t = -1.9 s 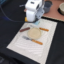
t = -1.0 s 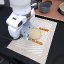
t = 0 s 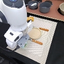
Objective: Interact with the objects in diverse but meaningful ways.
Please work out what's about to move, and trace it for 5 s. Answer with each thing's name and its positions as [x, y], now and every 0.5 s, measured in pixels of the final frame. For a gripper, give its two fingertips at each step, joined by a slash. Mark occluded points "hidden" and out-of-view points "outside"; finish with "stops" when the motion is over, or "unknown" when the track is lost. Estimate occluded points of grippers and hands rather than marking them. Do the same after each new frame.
brown sausage: hidden hidden hidden hidden hidden hidden hidden [25, 29] [25, 30] [25, 30] [25, 27]
gripper: [19, 43]/[26, 37] [20, 43]/[28, 35] [26, 36]/[31, 28] [27, 33]/[30, 25] [24, 32]/[27, 24] [24, 31]/[26, 23] [24, 31]/[25, 24] [22, 32]/[24, 25] [23, 32]/[24, 25] [24, 30]/[24, 27] [24, 28]/[24, 27]

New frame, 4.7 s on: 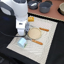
brown sausage: [25, 30] [25, 26] [25, 21] [30, 11] [33, 2] [33, 0] hidden [30, 0] [30, 0] [31, 3] [33, 4]
gripper: [24, 30]/[24, 28] [23, 26]/[23, 25] [24, 22]/[23, 21] [30, 10]/[29, 9] [34, 0]/outside outside outside outside outside outside outside

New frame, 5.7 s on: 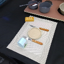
yellow bread loaf: [29, 19] [29, 19] [29, 19] [29, 19] [29, 19] [29, 19] [29, 19] [29, 20] [29, 20] [31, 19] [33, 19]
gripper: outside [32, 2]/outside [30, 10]/[27, 5] [27, 15]/[27, 10] [28, 16]/[27, 11] [29, 18]/[29, 12] [30, 20]/[30, 14] [30, 21]/[30, 16] [30, 21]/[30, 18] [31, 19]/[31, 16] [34, 16]/[34, 13]

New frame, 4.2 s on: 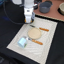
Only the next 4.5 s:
yellow bread loaf: [29, 20] [31, 19] [34, 19] [35, 19] [34, 24] [33, 30] [34, 33] stops
gripper: [30, 21]/[30, 18] [32, 17]/[32, 14] [35, 16]/[35, 13] [36, 20]/[36, 17] [34, 26]/[35, 22] [32, 32]/[34, 28] [33, 34]/[35, 29] [35, 32]/[38, 25] [34, 27]/[37, 21] [35, 23]/[37, 17]

